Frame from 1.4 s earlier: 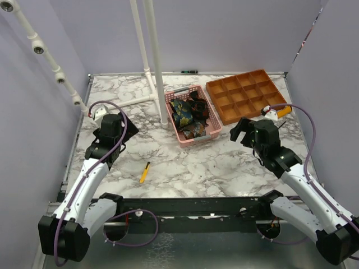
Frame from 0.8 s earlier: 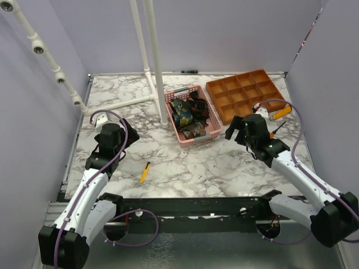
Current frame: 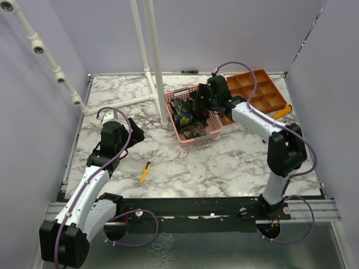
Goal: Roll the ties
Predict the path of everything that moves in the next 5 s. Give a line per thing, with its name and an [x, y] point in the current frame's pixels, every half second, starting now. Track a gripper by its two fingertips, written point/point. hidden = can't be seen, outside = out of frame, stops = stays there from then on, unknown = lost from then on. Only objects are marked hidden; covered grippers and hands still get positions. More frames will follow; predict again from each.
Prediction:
dark tie with orange flowers: [198, 105] [199, 105] [201, 105] [210, 121] [224, 147] [226, 163] [220, 173] [214, 183] [212, 187] [209, 183] [219, 135]
robot's left gripper: [125, 138]/[142, 130] [126, 138]/[143, 131] [126, 138]/[143, 131] [127, 137]/[144, 130] [149, 135]/[164, 134] [136, 137]/[152, 133] [117, 141]/[133, 133] [125, 142]/[143, 136] [132, 144]/[150, 139] [131, 145]/[148, 138] [131, 142]/[148, 135]
robot's right gripper: [194, 103]/[208, 106] [191, 107]/[204, 110] [198, 108]/[198, 108] [225, 86]/[225, 86] [227, 148]/[227, 148] [210, 145]/[211, 145] [182, 180]/[193, 172] [197, 162]/[216, 160] [215, 178]/[232, 189] [221, 178]/[229, 186] [221, 112]/[221, 112]

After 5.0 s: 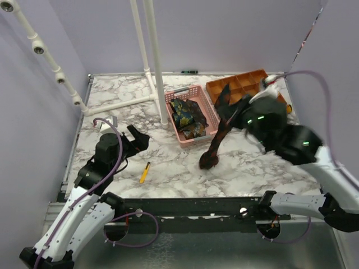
dark tie with orange flowers: [219, 134] [205, 145] [192, 155] [196, 172] [204, 177] [211, 182] [211, 182] [211, 182] [211, 182] [210, 181] [210, 176]
robot's left gripper: [131, 142]/[148, 135] [124, 133]/[140, 125] [113, 130]/[129, 121] [112, 141]/[126, 130] [119, 142]/[134, 132] [128, 147]/[142, 137] [135, 157]/[149, 147] [138, 165]/[151, 154] [139, 162]/[153, 152] stops
robot's right gripper: [222, 109]/[222, 109] [224, 72]/[224, 72] [210, 52]/[210, 52] [248, 137]/[248, 137] [259, 141]/[274, 156] [235, 123]/[255, 131] [223, 154]/[239, 159] [244, 145]/[262, 156] [243, 156]/[262, 161] [251, 161]/[254, 162] [253, 123]/[253, 123]

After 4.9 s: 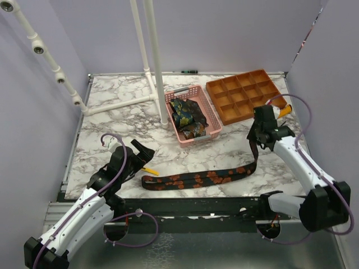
dark tie with orange flowers: [209, 177] [215, 172] [221, 166] [225, 162] stops
robot's left gripper: [140, 162]/[153, 151] [135, 153]/[148, 142] [135, 159]/[148, 148] [131, 155]/[143, 143] [137, 161]/[150, 150] [144, 171]/[161, 163] [141, 161]/[159, 154] [137, 158]/[155, 150] [139, 162]/[159, 157] [138, 163]/[155, 157] [143, 171]/[160, 165]
robot's right gripper: [252, 137]/[252, 137] [269, 116]/[269, 116] [270, 137]/[277, 147] [251, 104]/[269, 107] [196, 157]/[210, 153] [204, 165]/[217, 165] [199, 158]/[214, 158] [199, 157]/[216, 156] [199, 156]/[215, 155] [201, 164]/[214, 162] [202, 158]/[214, 157]

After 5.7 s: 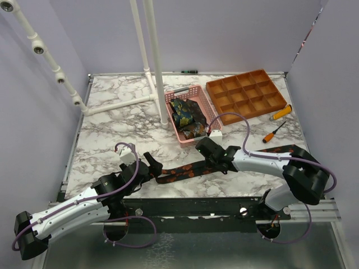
dark tie with orange flowers: [227, 163] [230, 164] [231, 164] [231, 163] [231, 163] [231, 163] [233, 161] [237, 167] stops
robot's left gripper: [145, 171]/[161, 165] [145, 171]/[161, 165] [145, 172]/[161, 166] [144, 172]/[160, 166] [140, 166]/[150, 157] [160, 166]/[175, 164] [165, 178]/[176, 178] [162, 172]/[173, 171] [155, 169]/[158, 168] [148, 168]/[148, 168] [146, 156]/[146, 156]
robot's right gripper: [209, 161]/[209, 161] [210, 165]/[210, 165] [211, 169]/[211, 169] [211, 167]/[211, 167] [202, 166]/[216, 165] [220, 154]/[232, 157] [227, 151]/[236, 157] [233, 156]/[241, 163] [206, 157]/[210, 157] [186, 162]/[189, 162] [159, 164]/[161, 164]

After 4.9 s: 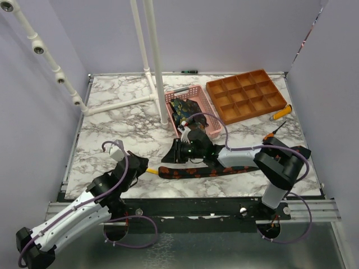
dark tie with orange flowers: [237, 168] [237, 168] [237, 168] [237, 168] [240, 168] [240, 168] [241, 168] [242, 168] stops
robot's left gripper: [147, 159]/[147, 159] [143, 158]/[143, 158] [143, 158]/[143, 158] [143, 158]/[143, 158] [143, 160]/[146, 158] [157, 176]/[162, 174] [163, 181]/[168, 178] [163, 180]/[168, 178] [160, 181]/[166, 178] [158, 181]/[165, 178] [157, 181]/[164, 178]
robot's right gripper: [162, 161]/[164, 161] [153, 177]/[154, 177] [150, 169]/[153, 169] [152, 183]/[154, 183] [153, 177]/[158, 176] [177, 176]/[180, 174] [189, 178]/[195, 176] [191, 179]/[191, 179] [195, 181]/[195, 181] stops

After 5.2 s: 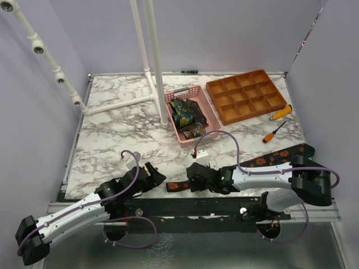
robot's left gripper: [155, 182]/[165, 177] [167, 175]/[170, 174] [174, 187]/[174, 187] [166, 188]/[166, 188] [167, 184]/[167, 184] [164, 183]/[164, 183] [163, 182]/[163, 182] [155, 183]/[162, 180] [158, 184]/[161, 183] [161, 184]/[162, 184] [165, 180]/[165, 180]
robot's right gripper: [189, 184]/[200, 181] [193, 179]/[198, 178] [191, 181]/[193, 180] [181, 183]/[185, 182] [179, 179]/[184, 177] [177, 180]/[178, 179] [179, 182]/[179, 182] [177, 182]/[178, 182] [177, 182]/[177, 182] [176, 182]/[176, 182] [171, 181]/[171, 180]

